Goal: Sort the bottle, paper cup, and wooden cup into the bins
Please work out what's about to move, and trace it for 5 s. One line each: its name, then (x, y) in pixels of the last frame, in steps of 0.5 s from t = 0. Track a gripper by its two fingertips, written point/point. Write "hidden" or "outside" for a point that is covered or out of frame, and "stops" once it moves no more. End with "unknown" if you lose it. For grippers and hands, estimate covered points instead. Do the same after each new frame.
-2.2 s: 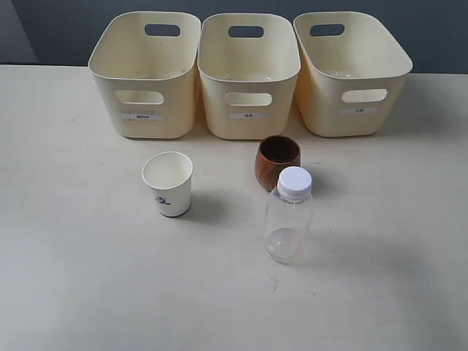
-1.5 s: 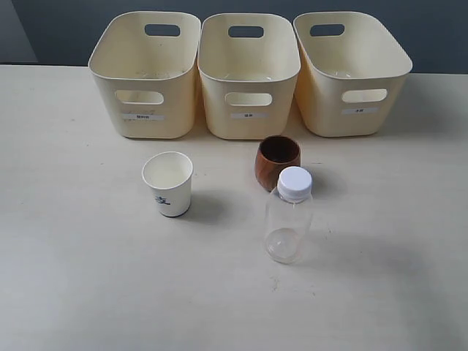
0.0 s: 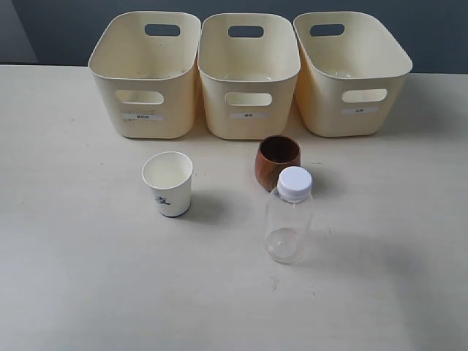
robot's right gripper: outside outside outside outside (356, 32)/(356, 32) (298, 81)/(298, 81) (308, 134)/(309, 132) (271, 182)/(309, 144) (269, 191)/(306, 158) (268, 195)/(305, 164) (274, 190)/(301, 168)

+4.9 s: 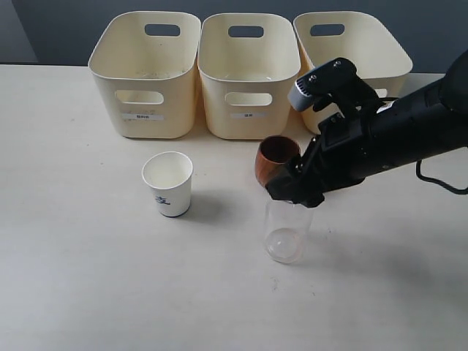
clear plastic bottle with white cap: (289, 216) (293, 217) (271, 171) (230, 94) (190, 18) (171, 17) (153, 16) (158, 38) (146, 70) (142, 85) (145, 87)
robot's right gripper: (270, 191)/(304, 163) (279, 194)/(299, 175) (286, 153)/(309, 128) (255, 23)/outside outside outside outside (151, 27)/(171, 7) (149, 29)/(173, 5) (137, 29)/(165, 4) (155, 98)/(165, 67)

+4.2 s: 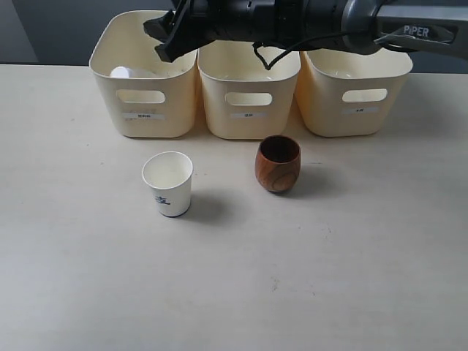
white paper cup: (169, 184) (169, 184) (169, 185) (169, 186) (169, 186) (169, 186) (170, 182) (173, 149) (171, 45) hidden (247, 1)
robot's right gripper: (148, 30)/(174, 4) (135, 32)/(155, 4) (155, 165)/(158, 130) (167, 191)/(168, 159) (158, 168)/(160, 134) (158, 193)/(159, 158) (164, 210)/(164, 177) (171, 187)/(171, 186) (179, 41)/(179, 40) outside outside

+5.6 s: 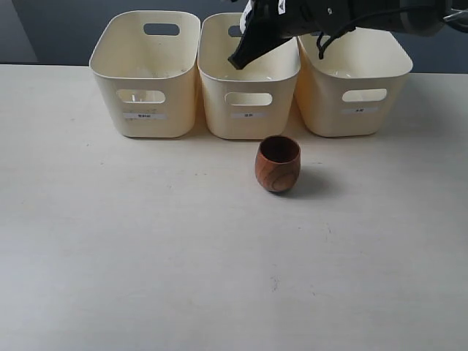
white paper cup: (259, 20) (251, 31) (249, 45) (248, 58) (247, 69) stops
robot's right gripper: (250, 27)/(250, 26) (241, 36)/(242, 36) (247, 33)/(270, 12) (261, 42)/(286, 21) (278, 16)/outside (277, 94)/(290, 64) (274, 148)/(284, 123) (267, 160)/(277, 136) (265, 164)/(275, 141) (265, 175)/(275, 153) (267, 182)/(275, 163)

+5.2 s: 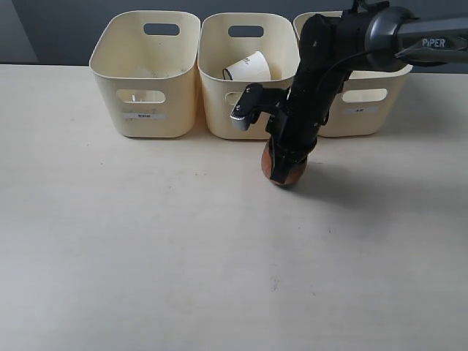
brown wooden cup: (284, 159) (287, 130) (292, 70) hidden hidden (347, 32) (346, 41) (356, 86) stops
robot's right gripper: (277, 177)/(278, 174) (280, 151)/(281, 147) (293, 29)/(296, 23) outside (321, 12)/(325, 8) (329, 41)/(333, 38) (326, 46)/(334, 40) (318, 50)/(342, 34) (325, 46)/(339, 36) (366, 11)/(366, 11) (405, 6)/(406, 6)

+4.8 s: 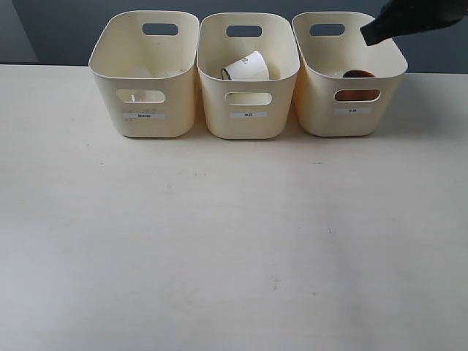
robot's right gripper: (390, 12)/(390, 11) (439, 24)/(439, 24) outside outside outside outside outside stops

